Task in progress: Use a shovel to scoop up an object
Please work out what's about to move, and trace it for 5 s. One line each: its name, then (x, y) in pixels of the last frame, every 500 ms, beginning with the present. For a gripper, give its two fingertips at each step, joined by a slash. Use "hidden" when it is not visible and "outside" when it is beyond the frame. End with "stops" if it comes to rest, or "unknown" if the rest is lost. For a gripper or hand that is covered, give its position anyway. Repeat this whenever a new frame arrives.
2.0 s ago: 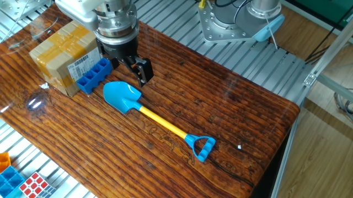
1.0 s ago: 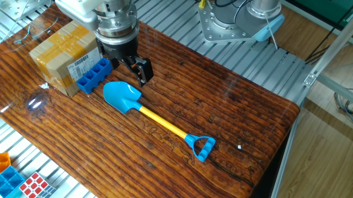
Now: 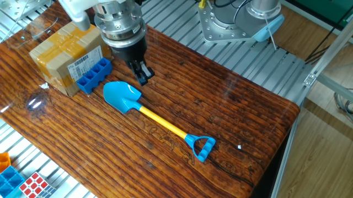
gripper: (144, 81)/(144, 81) (134, 86)/(134, 86) (130, 95)/(130, 95) (133, 92)/(133, 92) (139, 88)/(124, 89) (146, 87)/(126, 93) (159, 96)/(141, 104) (167, 101)/(152, 112) (175, 104)/(162, 115) (182, 106)/(169, 116) (185, 107)/(173, 117)

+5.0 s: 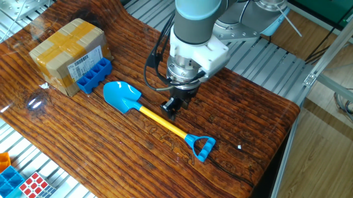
gripper: (185, 107)/(173, 117) (185, 108)/(174, 118) (183, 108)/(174, 116) (182, 108)/(174, 115) (182, 108)/(174, 115) (182, 109)/(174, 116) (183, 109)/(174, 116) (183, 110)/(174, 116) (187, 105)/(176, 115) (197, 105)/(185, 117) (200, 113)/(188, 125)

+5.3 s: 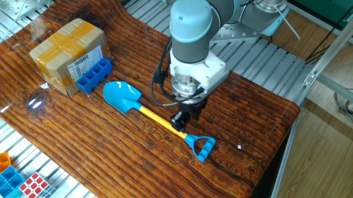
gripper: (197, 118)/(185, 130) (192, 121)/(179, 132) (188, 121)/(175, 133) (185, 120)/(173, 132) (181, 116)/(169, 128) (179, 116)/(167, 127) (175, 115)/(162, 126) (172, 112)/(159, 123) (169, 112)/(159, 120) (167, 114)/(161, 118) (165, 117)/(164, 117)

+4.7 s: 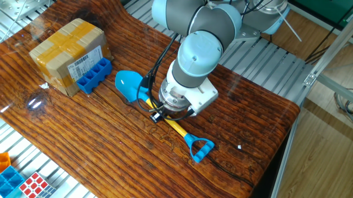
blue and yellow toy shovel: (161, 112) (161, 113) (164, 115) (162, 114) (159, 112) (159, 109) (155, 107) (152, 108) stops
gripper: (166, 115)/(162, 118) (165, 117)/(165, 117) (167, 118)/(167, 118) (164, 116)/(164, 117) (161, 111)/(161, 112) (160, 108)/(160, 109) (157, 107)/(157, 108) (154, 109)/(153, 109) (152, 108)/(151, 109) stops

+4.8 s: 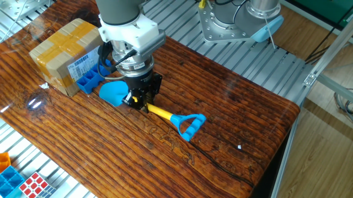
blue and yellow toy shovel: (149, 108) (151, 108) (152, 108) (153, 108) (152, 108) (148, 106) (144, 103) (139, 100) (135, 99) (137, 99) (139, 99)
long blue building block: (94, 75) (94, 75) (94, 75) (94, 75) (94, 75) (94, 75) (94, 75) (93, 74) (95, 73) (101, 72) (106, 71)
gripper: (150, 108)/(150, 108) (150, 107)/(150, 107) (150, 105)/(150, 106) (153, 109)/(153, 109) (152, 109)/(152, 109) (149, 106)/(149, 106) (146, 104)/(145, 104) (141, 102)/(141, 102) (136, 100)/(136, 100) (140, 102)/(139, 102) (146, 102)/(145, 102)

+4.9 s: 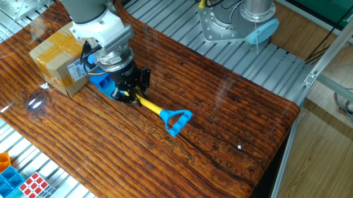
long blue building block: (105, 71) (106, 71) (107, 70) (108, 70) (108, 69) (109, 68) (111, 67) (111, 66) (110, 65) (110, 63) (111, 61)

